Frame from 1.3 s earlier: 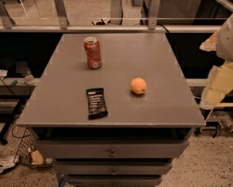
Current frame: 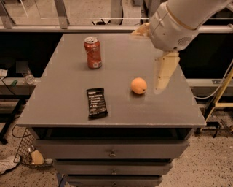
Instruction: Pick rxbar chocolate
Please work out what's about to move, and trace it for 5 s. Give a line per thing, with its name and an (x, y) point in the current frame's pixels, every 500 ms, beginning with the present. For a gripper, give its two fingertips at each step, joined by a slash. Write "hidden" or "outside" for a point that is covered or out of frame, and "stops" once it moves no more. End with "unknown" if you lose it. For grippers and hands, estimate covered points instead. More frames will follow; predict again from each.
robot gripper: (131, 34)/(157, 93) (129, 34)/(158, 93) (123, 34)/(157, 94) (100, 51)/(141, 96) (89, 62)/(135, 95) (86, 69)/(134, 93) (83, 76)/(133, 92) (79, 84)/(132, 95) (74, 92)/(128, 99) (67, 97)/(122, 103) (63, 98)/(118, 104)

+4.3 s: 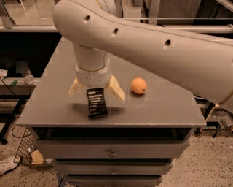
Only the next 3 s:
robot gripper: (68, 96)/(124, 102) (65, 98)/(119, 104) (65, 99)/(118, 105) (68, 99)/(118, 105) (74, 100)/(119, 105) (81, 101)/(112, 104) (89, 101)/(106, 103)

